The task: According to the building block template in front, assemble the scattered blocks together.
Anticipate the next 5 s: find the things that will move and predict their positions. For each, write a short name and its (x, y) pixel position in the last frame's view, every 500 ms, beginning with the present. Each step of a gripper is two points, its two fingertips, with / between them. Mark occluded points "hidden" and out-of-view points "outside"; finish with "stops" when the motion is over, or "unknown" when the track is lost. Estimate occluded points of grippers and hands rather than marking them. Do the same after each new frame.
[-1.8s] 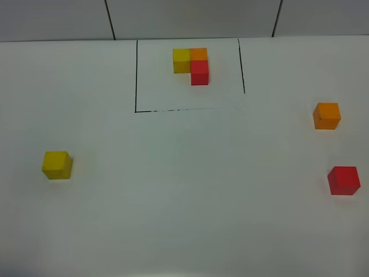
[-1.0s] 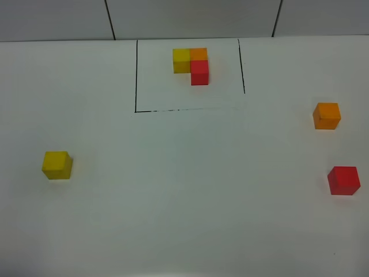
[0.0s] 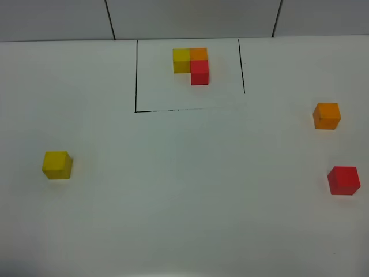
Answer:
yellow cube: (57, 165) (57, 165) (57, 165) (58, 166) (57, 166) (57, 159) (70, 148) (144, 117) (186, 116) (193, 128) (196, 131)
left gripper: outside outside (42, 158)/(0, 159) (59, 162)/(9, 160) (72, 173)/(25, 171) (67, 169)/(33, 166) (76, 161)/(54, 157) (147, 135)/(136, 130) (182, 133)/(180, 118) (187, 145)/(187, 129) (190, 149)/(189, 132)

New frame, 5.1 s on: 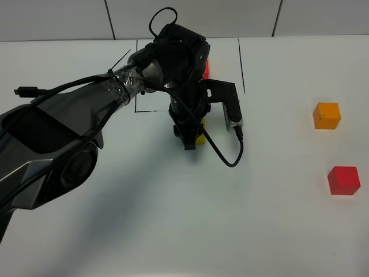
left gripper: (190, 149)/(190, 132) (190, 149)/(190, 132) (189, 149)/(189, 129) (193, 137)/(188, 118) (177, 101)/(167, 92) (108, 82)/(90, 73) (56, 87)/(23, 75) (22, 109)/(0, 104) (0, 133)/(0, 132) outside outside

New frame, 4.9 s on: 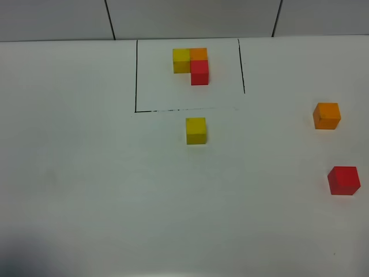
right gripper: outside outside outside outside outside outside outside outside outside (343, 138)/(368, 138) (329, 132)/(361, 131)

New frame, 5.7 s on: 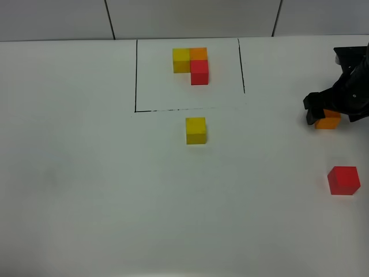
orange cube: (327, 116) (329, 115) (294, 125) (266, 126) (239, 126) (225, 131) (223, 131) (218, 130) stops
right gripper: (310, 123)/(352, 121) (318, 125)/(342, 124) (292, 139)/(303, 126) (267, 139)/(274, 125) (243, 139)/(245, 123) (231, 144)/(230, 128) (228, 145)/(228, 128) (223, 144)/(223, 128) (222, 144)/(222, 128) (222, 145)/(222, 129) (225, 145)/(226, 127)

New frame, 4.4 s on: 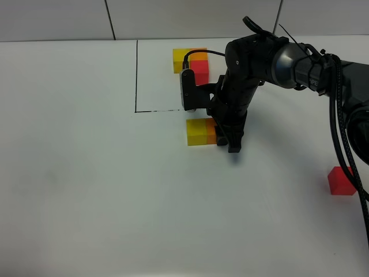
red cube: (344, 181) (344, 181) (344, 181) (344, 181) (344, 181) (344, 181) (323, 176) (287, 167) (241, 160) (218, 159) (219, 159)
right gripper: (223, 145)/(222, 129) (222, 145)/(223, 128) (246, 146)/(254, 127) (270, 146)/(285, 127) (290, 163)/(316, 149) (309, 183)/(347, 176) (301, 187)/(339, 185) (271, 178)/(301, 178) (229, 171)/(253, 170) (206, 170)/(229, 168) (207, 170)/(231, 169)

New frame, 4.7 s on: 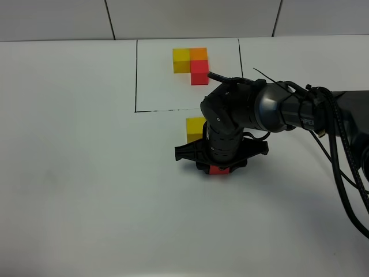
red cube: (219, 161) (219, 157) (219, 153) (218, 151) (217, 149) stops
right gripper: (207, 172)/(231, 171) (207, 168)/(231, 167) (207, 165)/(231, 163) (206, 163)/(230, 161) (205, 161)/(229, 159) (205, 160)/(229, 159) (205, 159)/(229, 158) (195, 157)/(231, 156) (188, 147)/(237, 143) (219, 121)/(268, 116) (300, 84)/(347, 84)

